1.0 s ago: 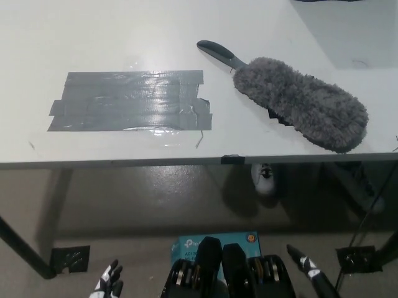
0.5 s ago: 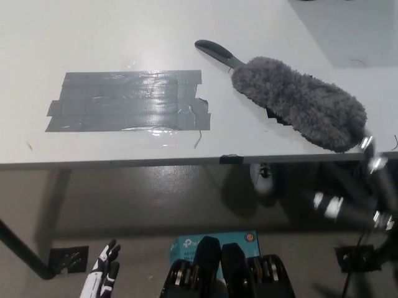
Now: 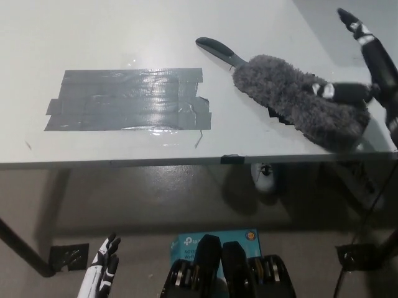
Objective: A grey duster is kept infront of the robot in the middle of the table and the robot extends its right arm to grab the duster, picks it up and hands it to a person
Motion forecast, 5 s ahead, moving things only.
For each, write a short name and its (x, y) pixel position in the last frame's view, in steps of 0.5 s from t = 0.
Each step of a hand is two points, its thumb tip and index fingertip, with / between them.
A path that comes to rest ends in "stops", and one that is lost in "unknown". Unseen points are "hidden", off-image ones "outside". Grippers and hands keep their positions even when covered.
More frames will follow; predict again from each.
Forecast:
grey fluffy duster: (293, 98) (293, 98) (293, 98) (293, 97) (294, 94) (296, 90) (280, 93) (264, 105) (260, 118) (257, 126) (255, 108)
left robot hand: (115, 255)/(114, 234) (115, 255)/(114, 234) (115, 255)/(113, 232) (116, 254)/(113, 228) (117, 248)/(114, 222) (118, 244)/(115, 217) (123, 239)/(116, 213) (122, 238)/(116, 212) (123, 237)/(116, 210) (126, 233)/(117, 207) (127, 229)/(118, 202)
right robot hand: (305, 88)/(339, 9) (295, 97)/(308, 42) (294, 119)/(305, 71) (297, 125)/(306, 79) (301, 115)/(309, 76) (301, 104)/(314, 72) (279, 108)/(300, 88) (264, 123)/(287, 109) (261, 137)/(284, 128) (257, 142)/(283, 138) (254, 118)/(281, 119)
human hand: outside outside outside outside outside outside outside outside (250, 24)/(224, 37) (239, 45)/(220, 57) (245, 26)/(226, 29)

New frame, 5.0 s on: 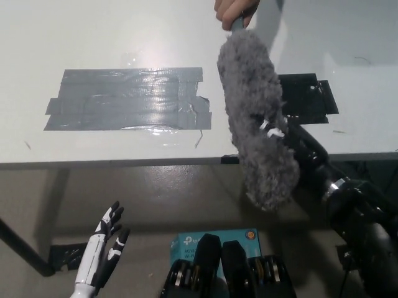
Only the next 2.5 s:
grey fluffy duster: (255, 108) (256, 72) hidden hidden hidden hidden
left robot hand: (127, 229)/(118, 202) (125, 217)/(119, 190) (119, 222)/(118, 196) (118, 225)/(118, 202) (118, 229)/(118, 207) (118, 228)/(118, 207)
right robot hand: (254, 118)/(281, 119) (299, 114)/(287, 120) (305, 202)/(289, 166) (289, 235)/(310, 194) (283, 248)/(306, 205) (276, 254)/(297, 207)

